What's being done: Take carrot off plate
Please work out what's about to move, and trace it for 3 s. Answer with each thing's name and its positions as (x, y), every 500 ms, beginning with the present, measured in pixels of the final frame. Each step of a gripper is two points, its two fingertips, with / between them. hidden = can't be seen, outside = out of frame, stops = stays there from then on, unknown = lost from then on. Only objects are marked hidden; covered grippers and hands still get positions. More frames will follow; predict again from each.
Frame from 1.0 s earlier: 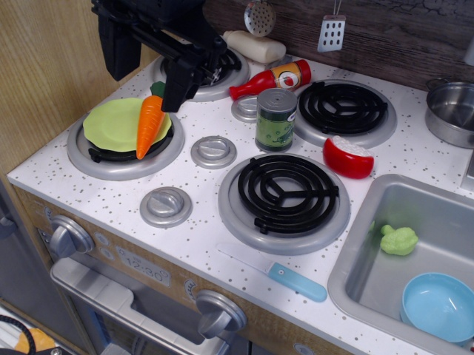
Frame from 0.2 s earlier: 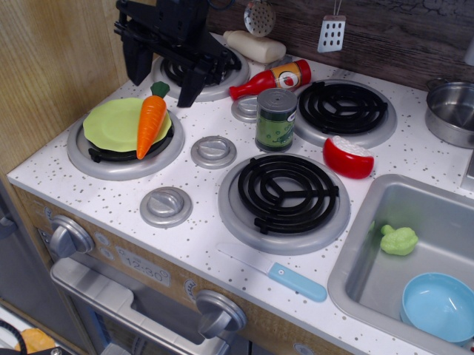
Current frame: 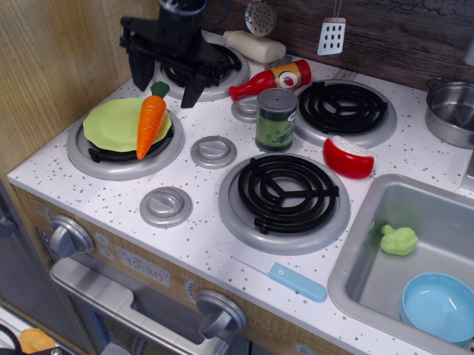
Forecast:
orange toy carrot: (151, 120) (151, 120) (141, 121) (142, 117) (167, 101) (187, 143) (189, 160)
black robot gripper: (141, 89)/(187, 107) (133, 96)/(174, 112) (124, 112)/(161, 126) (130, 113)/(160, 126) (153, 102)/(184, 114) (171, 142)/(207, 151) (172, 147)/(213, 157)

